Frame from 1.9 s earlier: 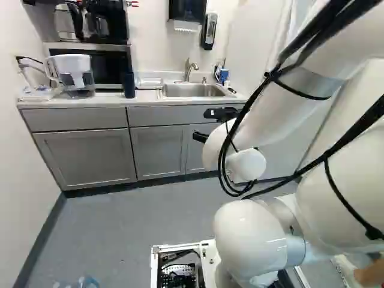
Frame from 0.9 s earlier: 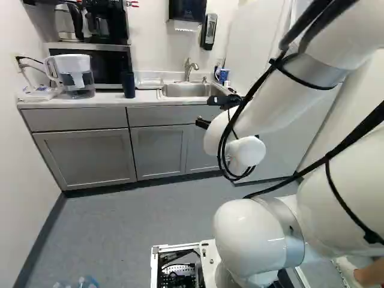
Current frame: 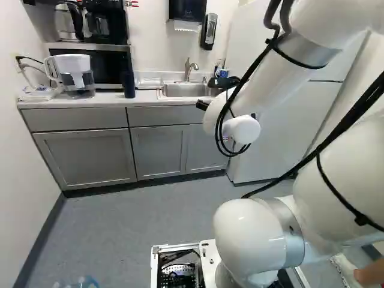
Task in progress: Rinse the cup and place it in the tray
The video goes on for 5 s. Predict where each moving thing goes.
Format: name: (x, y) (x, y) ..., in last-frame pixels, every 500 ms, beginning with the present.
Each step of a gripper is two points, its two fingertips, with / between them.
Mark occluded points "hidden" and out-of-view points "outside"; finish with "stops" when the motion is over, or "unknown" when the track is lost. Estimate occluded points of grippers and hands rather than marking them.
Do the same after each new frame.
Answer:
black robot gripper: (197, 104)/(232, 104) (197, 95)/(232, 95) (197, 88)/(231, 88) (196, 81)/(230, 81) (195, 76)/(229, 76) (193, 72)/(228, 72) (193, 67)/(227, 67) (192, 60)/(226, 61) (192, 53)/(226, 54) (192, 49)/(226, 50) (192, 46)/(226, 47)

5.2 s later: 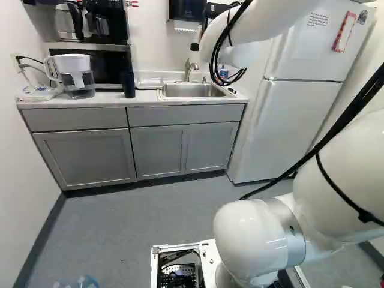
metal faucet handle: (187, 62) (188, 62) (188, 62) (189, 62) (194, 62) (206, 63) hidden hidden hidden hidden (220, 67)

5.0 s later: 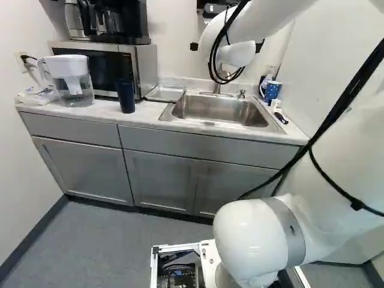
black robot gripper: (191, 46)/(225, 47) (193, 46)/(226, 47) (195, 50)/(226, 51) (196, 54)/(226, 55) (197, 58)/(226, 59) (198, 61)/(227, 62) (198, 61)/(226, 62) (197, 61)/(226, 62) (197, 59)/(226, 61) stops

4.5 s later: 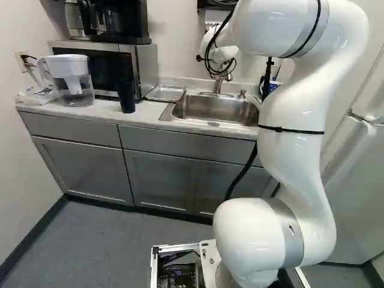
black robot gripper: (198, 58)/(226, 59) (199, 58)/(227, 59) (199, 57)/(227, 58) (198, 57)/(226, 58) (195, 58)/(224, 60) (193, 61)/(223, 63) (194, 68)/(225, 70) (198, 77)/(230, 80) (206, 86)/(237, 89) (209, 90)/(240, 93) (208, 91)/(239, 94)

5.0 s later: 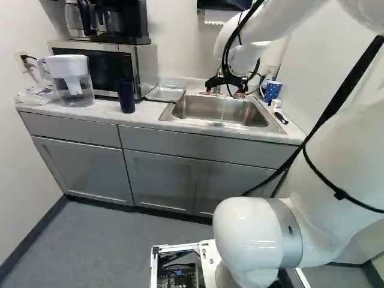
black robot gripper: (208, 91)/(239, 94) (200, 86)/(231, 89) (191, 81)/(222, 84) (182, 76)/(213, 78) (172, 67)/(204, 69) (162, 60)/(193, 62) (151, 59)/(182, 61) (140, 58)/(171, 60) (128, 59)/(161, 59) (118, 60)/(152, 58) (117, 67)/(151, 64)

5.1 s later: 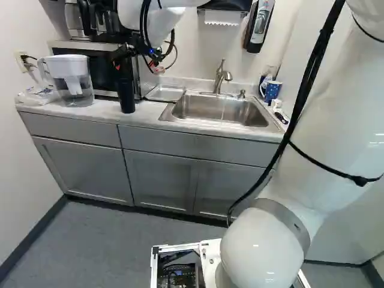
black robot gripper: (118, 68)/(151, 65) (118, 75)/(150, 72) (117, 82)/(148, 79) (116, 86)/(148, 85) (115, 90)/(147, 91) (114, 92)/(147, 94) (113, 95)/(146, 97) (112, 97)/(145, 99) (111, 98)/(144, 100) stops

